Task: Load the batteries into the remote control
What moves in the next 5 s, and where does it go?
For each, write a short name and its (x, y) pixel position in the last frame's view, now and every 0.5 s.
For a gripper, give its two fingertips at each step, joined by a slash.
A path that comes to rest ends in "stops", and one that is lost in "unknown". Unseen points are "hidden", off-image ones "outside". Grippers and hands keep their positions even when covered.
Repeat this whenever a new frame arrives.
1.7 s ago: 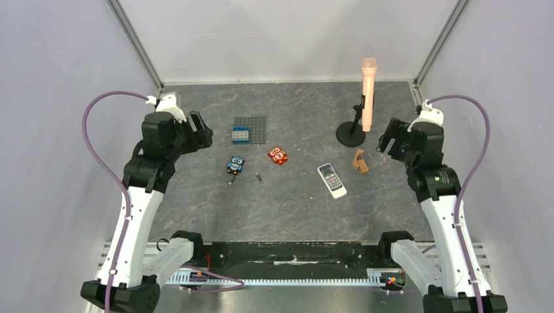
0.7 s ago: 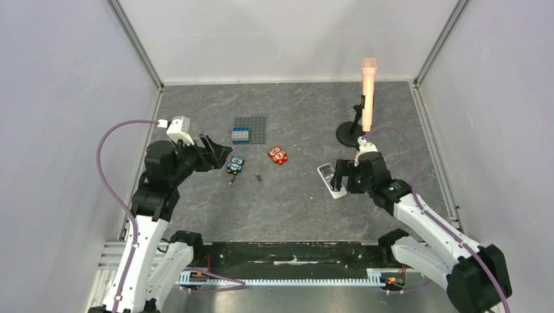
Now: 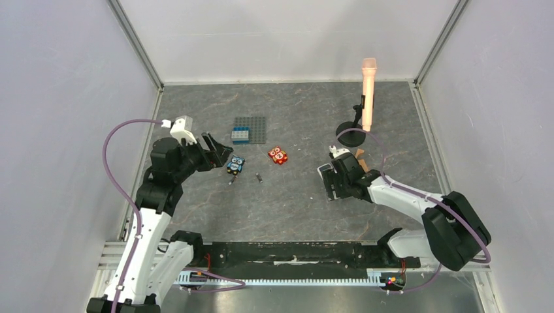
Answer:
white remote control: (332, 181) (301, 179) (271, 180) (263, 178) (255, 177) (247, 179) (242, 184) (241, 186) (245, 177) (244, 169) (241, 170)
robot's left gripper: (213, 152)/(231, 148) (224, 155)/(240, 154) (243, 168)/(252, 166) (247, 167)/(254, 167) (252, 165)/(254, 162) (244, 168)/(249, 161) (235, 181)/(241, 170) (237, 184)/(242, 172) (237, 179)/(244, 167) (241, 161)/(245, 155) (243, 158)/(245, 155)
robot's right gripper: (329, 194)/(348, 189) (319, 193)/(330, 191) (273, 195)/(279, 194) (256, 194)/(259, 195) (252, 192)/(254, 195) (247, 186)/(258, 184) (239, 196)/(258, 186) (244, 189)/(250, 186) (245, 185)/(249, 183) (249, 172)/(251, 172) (246, 174)/(247, 175)

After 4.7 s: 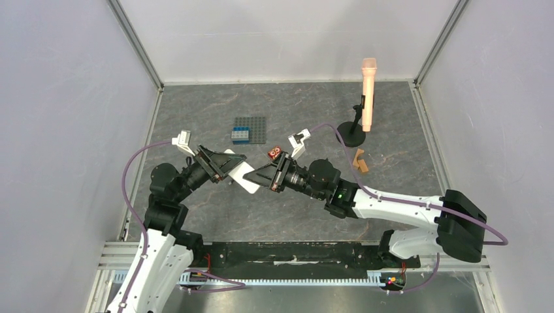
white battery cover: (251, 184) (252, 181) (252, 179) (253, 176) (255, 179) (257, 182) (259, 187) (256, 179) (255, 180) (256, 177) (275, 177)
robot's left gripper: (242, 159)/(245, 155) (245, 161)/(246, 158) (245, 158)/(245, 157) (244, 157)/(244, 156) (244, 159)/(244, 157) (247, 162)/(247, 160) (246, 169)/(246, 167) (241, 163)/(241, 161) (241, 163)/(240, 161) (239, 160)/(240, 159) (232, 166)/(235, 165)
robot's right gripper: (245, 175)/(246, 176) (246, 172)/(247, 173) (250, 177)/(252, 181) (251, 176)/(252, 181) (249, 177)/(250, 180) (253, 181)/(254, 183) (255, 187)/(255, 188) (254, 182)/(255, 185) (255, 183)/(256, 185) (255, 183)/(256, 184) (274, 179)/(274, 179)

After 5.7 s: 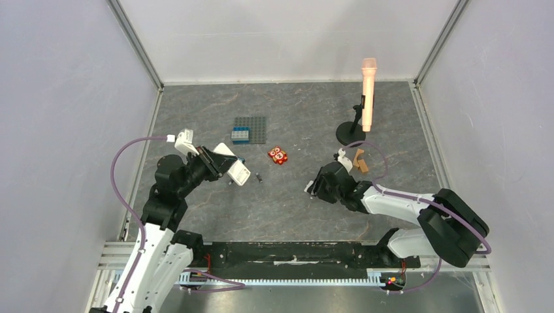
white remote control: (232, 164) (227, 162) (211, 164) (211, 166) (219, 169) (250, 175) (261, 181) (270, 186) (272, 190) stops
robot's left gripper: (232, 157)/(235, 156) (228, 155)/(231, 154) (210, 159)/(213, 157) (208, 161)/(211, 159) (218, 163)/(221, 162) (255, 170)/(257, 170) (275, 179)/(276, 178) (278, 184)/(279, 184) (280, 189)/(281, 189) stops
robot's right gripper: (308, 189)/(317, 193) (295, 175)/(310, 176) (252, 172)/(264, 167) (260, 174)/(264, 172) (265, 174)/(266, 173) (286, 174)/(287, 173) (267, 190)/(267, 188) (264, 206)/(265, 204) stops

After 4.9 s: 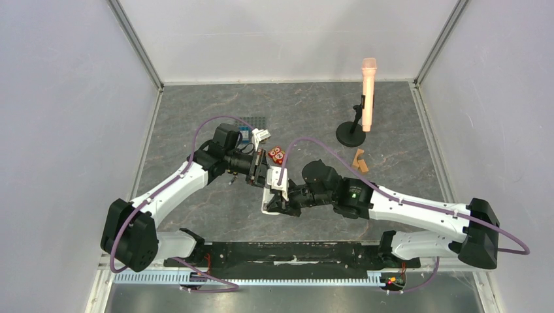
robot's right gripper: (267, 209)/(267, 208) (267, 212)/(268, 205) (266, 217)/(269, 199) (268, 197)/(284, 176) (271, 203)/(290, 199) (265, 196)/(281, 195) (267, 193)/(281, 195) (267, 195)/(278, 197) stops

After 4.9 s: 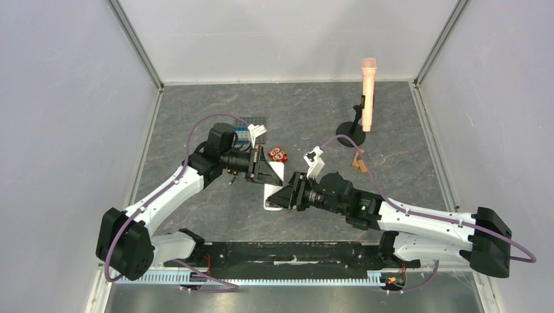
white remote control: (274, 187) (274, 186) (274, 186) (274, 185) (274, 185) (274, 185) (275, 181) (275, 181) (275, 181) (275, 180) (258, 179)
robot's left gripper: (281, 183)/(282, 183) (282, 183)/(283, 183) (282, 183)/(283, 183) (282, 183)/(283, 182) (282, 183)/(283, 182) (282, 183)/(283, 182) (283, 179)/(284, 179) (283, 178)/(284, 178) (283, 178)/(284, 178) (283, 178)/(284, 177) (269, 166)/(270, 166)

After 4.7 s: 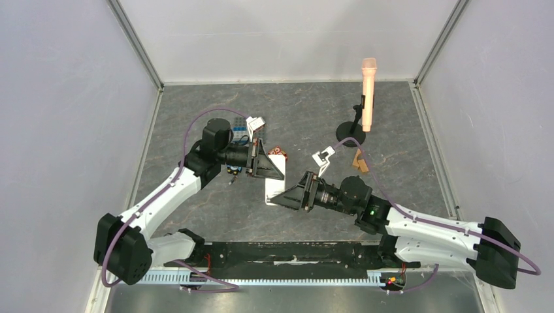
white remote control: (275, 180) (242, 179) (210, 178) (188, 177) (190, 174) (188, 171) (185, 168) (185, 167) (187, 166) (195, 167) (205, 169)
small dark battery: (274, 199) hidden hidden hidden hidden hidden hidden hidden hidden hidden (216, 186)
small dark battery: (232, 180) hidden hidden hidden hidden hidden hidden hidden (233, 182) (245, 188) (262, 197)
robot's left gripper: (283, 177)/(283, 176) (242, 157)/(245, 156) (192, 165)/(196, 164) (186, 170)/(190, 169) (191, 168)/(194, 166) (184, 163)/(187, 162) (181, 161)/(184, 159) (181, 160)/(185, 159) (182, 159)/(186, 157) (183, 158)/(186, 156) (194, 160)/(198, 158)
robot's right gripper: (272, 199)/(278, 198) (262, 185)/(275, 185) (234, 191)/(245, 181) (235, 197)/(235, 177) (234, 187)/(232, 173) (233, 188)/(231, 180) (234, 187)/(232, 177) (238, 184)/(237, 178) (237, 185)/(235, 176) (237, 184)/(236, 183) (254, 192)/(254, 191)

